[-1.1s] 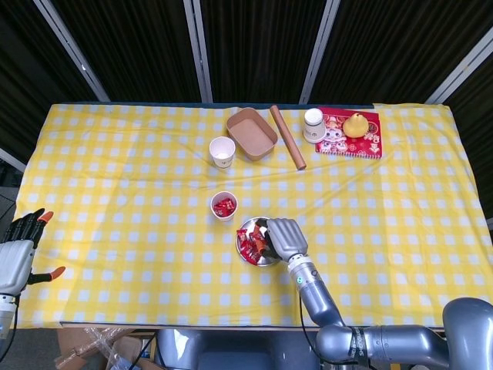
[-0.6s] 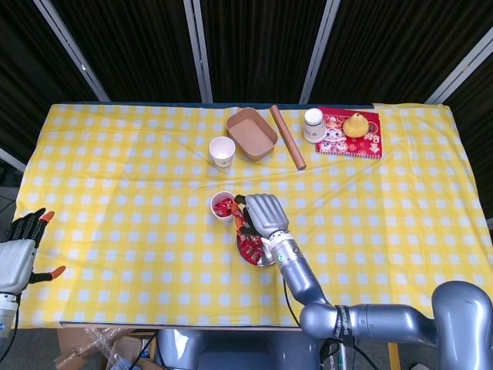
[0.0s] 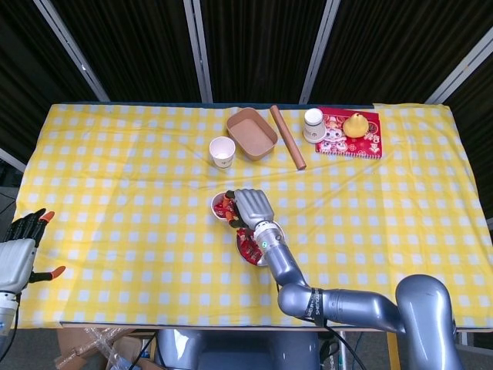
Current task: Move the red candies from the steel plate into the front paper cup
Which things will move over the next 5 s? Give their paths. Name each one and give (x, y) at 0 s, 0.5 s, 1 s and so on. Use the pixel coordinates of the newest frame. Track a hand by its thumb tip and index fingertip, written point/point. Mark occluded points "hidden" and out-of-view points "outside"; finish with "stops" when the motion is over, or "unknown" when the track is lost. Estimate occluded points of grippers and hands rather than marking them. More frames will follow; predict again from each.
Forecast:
round steel plate: (260, 241) (260, 241) (260, 241) (260, 241) (260, 241) (260, 241) (260, 241) (260, 242) (260, 243) (263, 247) (264, 250)
red wrapped candy: (243, 237) (243, 237) (243, 237) (243, 237) (243, 237) (243, 236) (243, 235) (243, 237) (244, 238) (245, 244) (247, 249)
red wrapped candy: (246, 249) (246, 249) (246, 249) (246, 249) (246, 249) (246, 249) (246, 248) (246, 247) (250, 248) (254, 252) (256, 254)
red wrapped candy: (253, 244) (253, 244) (253, 244) (253, 244) (253, 244) (254, 243) (255, 243) (257, 242) (260, 243) (263, 246) (265, 248)
red wrapped candy: (254, 257) (254, 257) (254, 257) (254, 257) (254, 257) (255, 255) (257, 253) (258, 251) (264, 248) stops
right robot hand: (227, 213)/(225, 206) (224, 215)/(218, 196) (238, 232)/(231, 211) (251, 250)/(245, 227) (257, 263)/(252, 238) (256, 261)/(251, 239) (255, 257)/(252, 238) (256, 255)/(253, 240) (262, 252)/(259, 240) (264, 250)/(262, 243) (265, 250)/(263, 246)

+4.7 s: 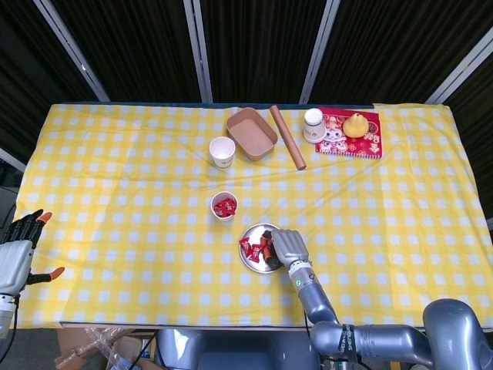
red wrapped candy: (268, 247) (268, 249) (267, 247) (263, 242) (253, 223) (237, 210) (228, 202) (226, 202) (226, 203) (228, 202) (229, 201)
right robot hand: (265, 249)/(263, 244) (266, 251)/(263, 247) (264, 248)/(260, 245) (261, 244)/(257, 241) (250, 222)/(246, 220) (235, 209)/(231, 208) (227, 201)/(223, 200) (225, 205)/(219, 194) (223, 205)/(218, 191) (227, 207)/(221, 191) (281, 214)/(275, 181)

